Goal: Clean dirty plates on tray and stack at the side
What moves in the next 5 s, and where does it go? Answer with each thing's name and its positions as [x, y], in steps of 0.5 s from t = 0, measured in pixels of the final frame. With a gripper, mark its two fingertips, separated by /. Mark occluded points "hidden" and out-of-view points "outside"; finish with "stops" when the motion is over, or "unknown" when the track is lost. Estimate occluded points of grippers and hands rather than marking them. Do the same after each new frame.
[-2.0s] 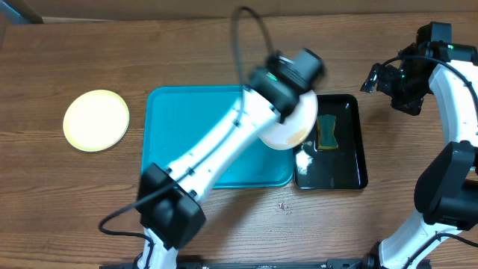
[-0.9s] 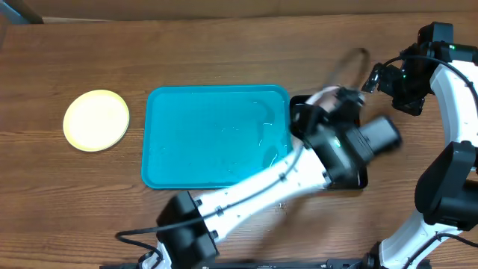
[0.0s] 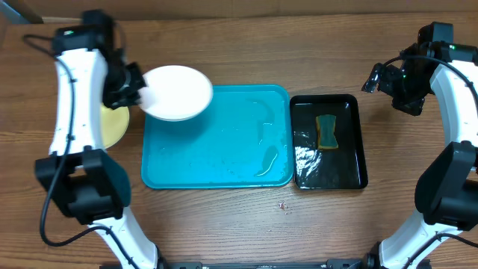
white plate: [176, 93] [99, 107] [84, 116] [81, 133] [65, 151] [57, 162] [57, 164] [61, 162] [72, 155] [100, 140] [101, 137]
robot's left gripper: [140, 102]/[140, 102] [63, 130]/[64, 130] [50, 132]/[50, 131] [40, 137]/[56, 117] [81, 113]/[81, 112] [82, 139]/[93, 129] [84, 150]/[93, 141] [89, 145]/[95, 138] [98, 132]/[105, 125] [110, 112]/[119, 103] [100, 103]/[111, 94]

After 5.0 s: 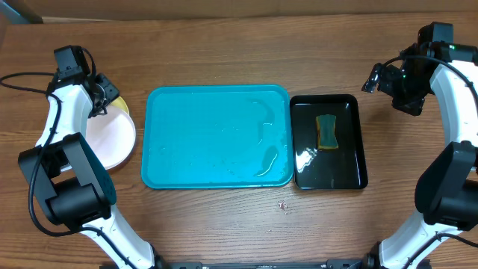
white plate: [101, 137] [96, 134] [93, 124] [95, 120] stops
robot's left gripper: [100, 103]/[111, 94] [100, 104]/[112, 94] [83, 90]/[104, 71] [109, 98]/[136, 72] [109, 98]/[136, 72] [109, 98]/[136, 72] [110, 97]/[136, 72] [115, 96]/[142, 71] stops
robot's right gripper: [363, 90]/[394, 106] [363, 90]/[394, 106] [363, 90]/[394, 106] [363, 90]/[394, 106] [363, 90]/[394, 106] [356, 72]/[393, 84] [401, 131]/[457, 123] outside [412, 184]/outside [371, 157]/[427, 142] [348, 151]/[395, 138]

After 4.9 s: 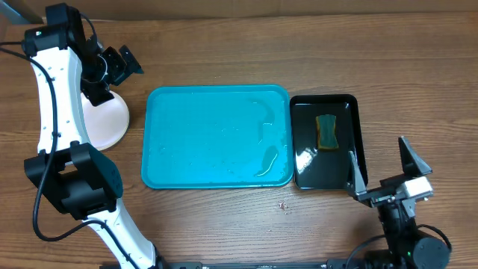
robot's left gripper: [115, 96]/[142, 71] [115, 96]/[142, 72] [115, 96]/[142, 71] [115, 96]/[142, 71] [104, 85]/[134, 59] [65, 101]/[113, 79] [100, 181]/[147, 169] [81, 160]/[131, 165] [109, 147]/[149, 146] [126, 161]/[160, 152] [125, 161]/[163, 155]
robot's right gripper: [352, 151]/[399, 138] [342, 154]/[383, 145] stops

